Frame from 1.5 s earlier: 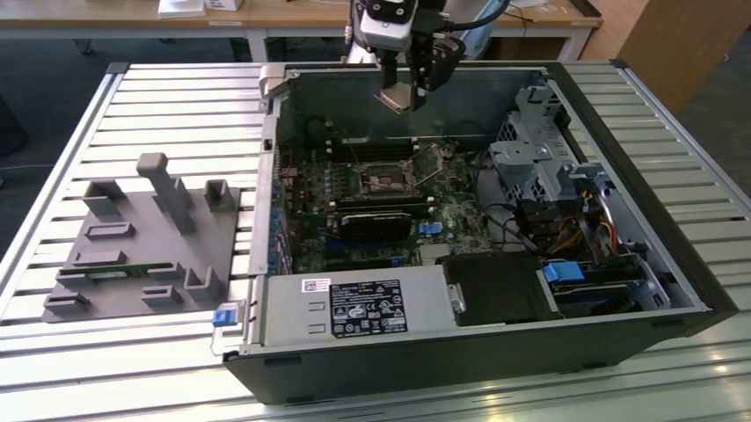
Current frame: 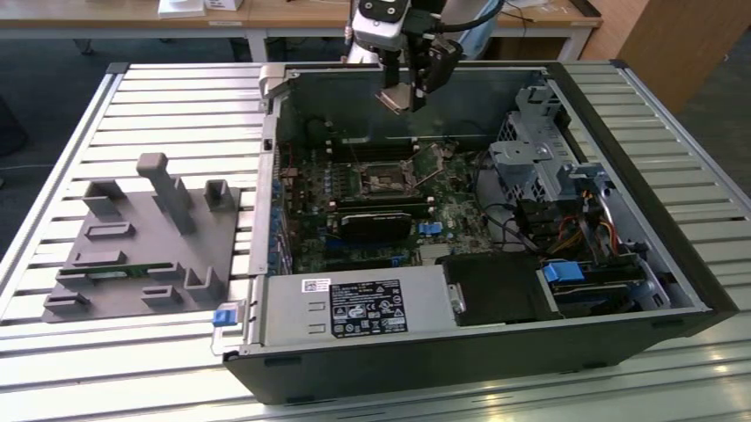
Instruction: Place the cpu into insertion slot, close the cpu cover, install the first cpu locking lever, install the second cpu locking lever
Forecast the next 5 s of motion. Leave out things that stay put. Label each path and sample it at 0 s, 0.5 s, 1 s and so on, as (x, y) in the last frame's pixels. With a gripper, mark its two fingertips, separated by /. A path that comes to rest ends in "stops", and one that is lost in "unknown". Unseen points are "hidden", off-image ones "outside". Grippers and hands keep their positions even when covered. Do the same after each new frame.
cpu chip: (397, 100) (398, 101) (398, 101) (399, 102) (399, 104) (399, 107) (399, 111) (399, 115) (399, 119) stops
gripper: (414, 117)/(392, 98) (414, 119)/(394, 99) (413, 121)/(396, 100) (412, 123)/(397, 101) (412, 124)/(398, 103) (411, 127)/(398, 106) (410, 133)/(399, 111) (408, 137)/(400, 114) (408, 140)/(399, 118) stops

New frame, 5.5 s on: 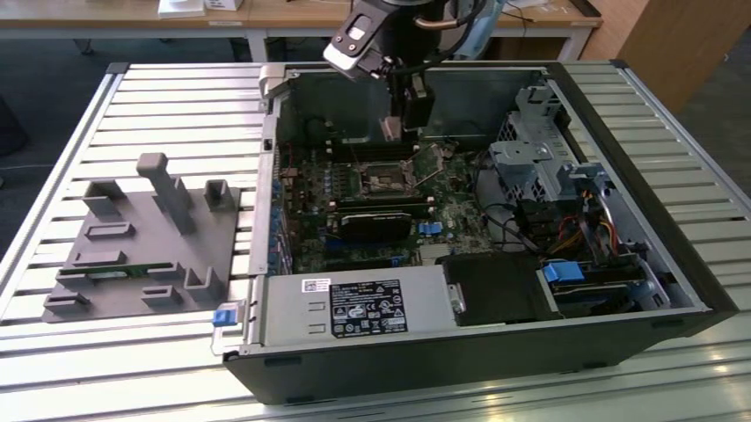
cpu chip: (398, 128) (398, 129) (398, 131) (398, 133) (397, 136) (396, 138) (396, 140) (396, 142) (396, 144) stops
gripper: (407, 148)/(399, 127) (407, 149)/(399, 128) (406, 151)/(398, 129) (406, 153)/(398, 131) (406, 155)/(398, 133) (406, 157)/(398, 135) (405, 158)/(397, 137) (405, 160)/(397, 139) (404, 164)/(397, 142) stops

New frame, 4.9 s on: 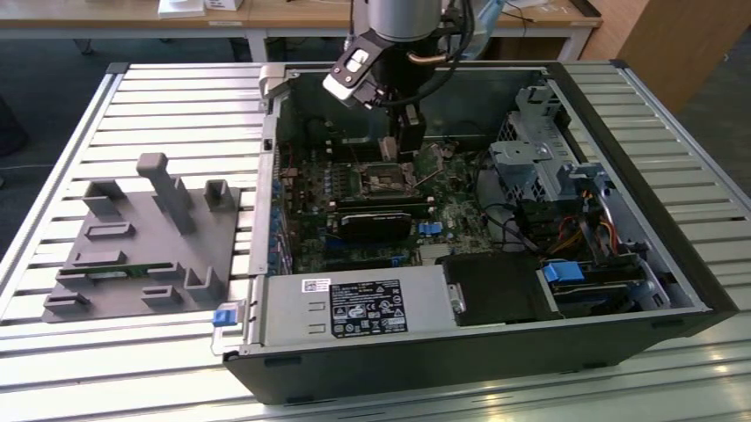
cpu chip: (394, 148) (394, 150) (394, 153) (393, 156) (393, 158) (393, 161) (393, 163) stops
gripper: (403, 168)/(397, 147) (403, 171)/(397, 149) (402, 173)/(396, 152) (402, 175)/(396, 154) (402, 178)/(396, 156) (401, 180)/(396, 158) (401, 182)/(395, 160) stops

